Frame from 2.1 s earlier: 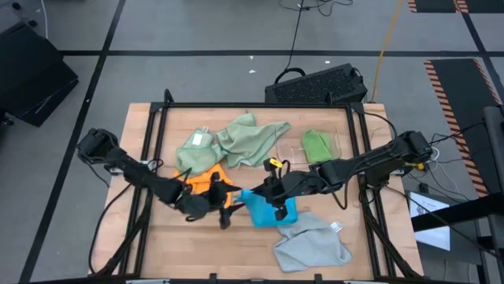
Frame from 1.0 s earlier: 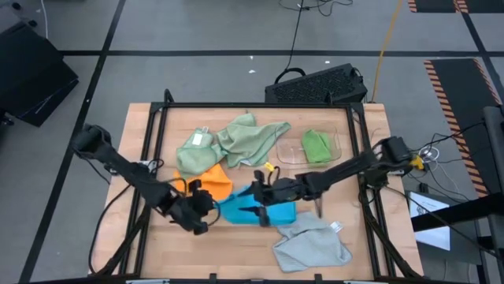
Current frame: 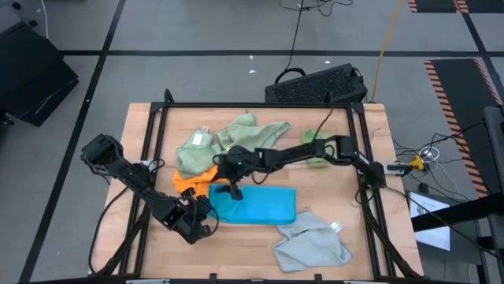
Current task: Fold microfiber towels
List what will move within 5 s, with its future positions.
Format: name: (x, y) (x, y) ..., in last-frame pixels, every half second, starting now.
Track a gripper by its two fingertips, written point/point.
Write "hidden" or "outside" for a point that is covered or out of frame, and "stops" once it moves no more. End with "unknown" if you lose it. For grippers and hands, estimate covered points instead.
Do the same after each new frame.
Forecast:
blue microfiber towel: (253, 205) (253, 205) (246, 211) (227, 227) (230, 220) (234, 202) (234, 205) (234, 214) stops
robot's left gripper: (209, 210)/(209, 211) (209, 211)/(209, 211) (215, 210)/(215, 210) (205, 208)/(205, 208) (215, 199)/(215, 199) (216, 160)/(216, 160) (214, 189)/(214, 189) (215, 215)/(215, 215) (217, 223)/(217, 223) (216, 224)/(216, 226) (221, 228)/(218, 242)
robot's right gripper: (214, 192)/(211, 181) (215, 194)/(214, 193) (219, 197)/(219, 197) (237, 208)/(237, 207) (243, 200)/(243, 200) (247, 162)/(247, 162) (244, 185)/(244, 185) (242, 215)/(242, 214) (244, 223)/(244, 223) (249, 234)/(248, 230) (249, 227)/(249, 219)

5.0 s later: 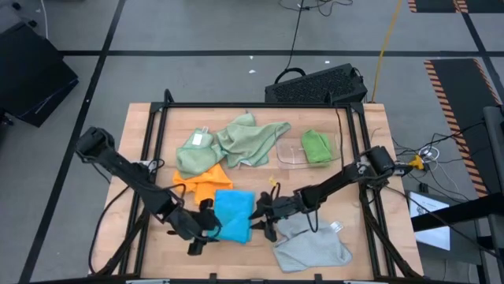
blue microfiber towel: (233, 215) (233, 216) (232, 217) (232, 218) (232, 219) (232, 220) (232, 229) (239, 207) (239, 213) (238, 200) (237, 196)
robot's left gripper: (221, 228)/(218, 242) (224, 187)/(226, 200) (224, 188)/(226, 201) (226, 188)/(228, 202) (228, 189)/(227, 202) (224, 203)/(224, 205) (222, 218)/(222, 219) (228, 194)/(228, 194) (228, 201)/(228, 202) (230, 183)/(230, 183) (230, 176)/(230, 177)
robot's right gripper: (249, 227)/(249, 219) (250, 199)/(254, 190) (248, 201)/(253, 193) (249, 203)/(249, 203) (246, 203)/(246, 202) (245, 202)/(245, 202) (246, 212)/(246, 212) (250, 185)/(250, 185) (250, 189)/(250, 189) (253, 184)/(253, 183) (254, 192)/(256, 184)

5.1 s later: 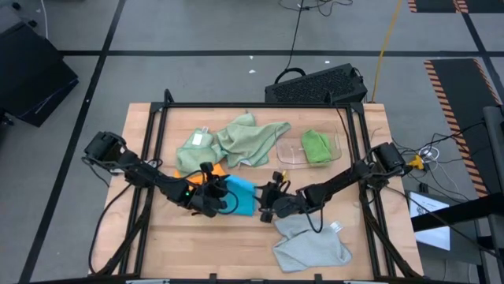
robot's left gripper: (230, 176)/(230, 176) (230, 171)/(230, 171) (232, 184)/(232, 184) (231, 194)/(231, 194) (231, 192)/(231, 193) (232, 198)/(232, 201) (230, 195)/(230, 204) (231, 217)/(230, 224) (233, 196)/(233, 198) (230, 202)/(230, 203) (219, 197)/(219, 197)
robot's right gripper: (252, 195)/(255, 188) (244, 202)/(245, 199) (245, 189)/(245, 189) (245, 189)/(245, 188) (249, 200)/(250, 196) (249, 199)/(249, 199) (251, 200)/(251, 198) (253, 195)/(253, 192) (241, 195)/(241, 194) (243, 199)/(243, 199) (244, 199)/(244, 199)

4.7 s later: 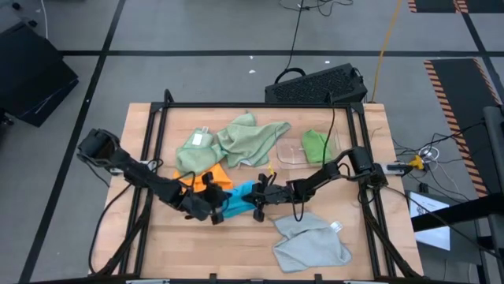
blue microfiber towel: (239, 199) (239, 200) (240, 201) (240, 201) (240, 201) (238, 204) (244, 185) (246, 185) (250, 186) (256, 181) (275, 158)
robot's left gripper: (232, 195)/(232, 196) (218, 202)/(218, 202) (226, 190)/(227, 194) (238, 179)/(241, 191) (241, 186)/(243, 196) (245, 201)/(245, 203) (246, 182)/(246, 183) (247, 183)/(247, 184) (250, 186)/(249, 187) (251, 182)/(251, 184) (248, 164)/(251, 178)
robot's right gripper: (243, 199)/(243, 199) (244, 199)/(244, 199) (248, 202)/(248, 201) (258, 187)/(258, 180) (265, 189)/(264, 182) (267, 191)/(266, 184) (263, 187)/(265, 179) (256, 188)/(258, 171) (252, 192)/(252, 178) (254, 186)/(254, 185) (282, 156)/(282, 156)

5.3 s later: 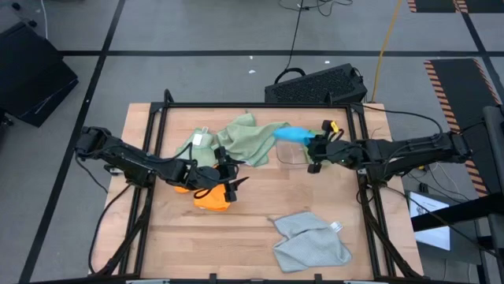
blue microfiber towel: (295, 136) (293, 139) (292, 142) (291, 146) (291, 149) stops
robot's left gripper: (246, 163)/(249, 177) (245, 166)/(248, 180) (245, 167)/(248, 181) (245, 167)/(248, 181) (244, 168)/(247, 182) (244, 169)/(248, 183) (245, 169)/(248, 184) (245, 167)/(248, 181) (240, 171)/(243, 185) (217, 182)/(221, 196) (209, 201)/(211, 213)
robot's right gripper: (301, 139)/(302, 138) (296, 141)/(296, 141) (295, 142)/(295, 141) (291, 153)/(291, 149) (294, 161)/(293, 154) (293, 155)/(294, 152) (292, 161)/(292, 161) (291, 164)/(291, 164) (296, 154)/(296, 154) (292, 172)/(292, 172) (281, 193)/(281, 193)

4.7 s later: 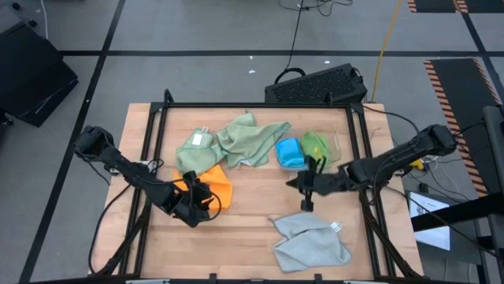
orange microfiber towel: (206, 187) (206, 187) (206, 187) (209, 189) (228, 192) (232, 193) (232, 196) (232, 199) stops
robot's left gripper: (210, 186)/(214, 199) (202, 202)/(203, 211) (198, 200)/(198, 208) (209, 202)/(210, 203) (245, 199)/(245, 199) (250, 200)/(250, 201) (250, 197)/(250, 197) (244, 192)/(244, 193) (247, 194)/(248, 195) (247, 199)/(248, 203) (216, 198)/(220, 206)
robot's right gripper: (287, 183)/(287, 183) (276, 196)/(276, 196) (269, 198)/(269, 198) (264, 196)/(264, 196) (251, 209)/(252, 203) (251, 201)/(252, 197) (254, 209)/(254, 208) (259, 226)/(258, 219) (252, 205)/(254, 193) (253, 201)/(253, 201) (271, 210)/(271, 210)

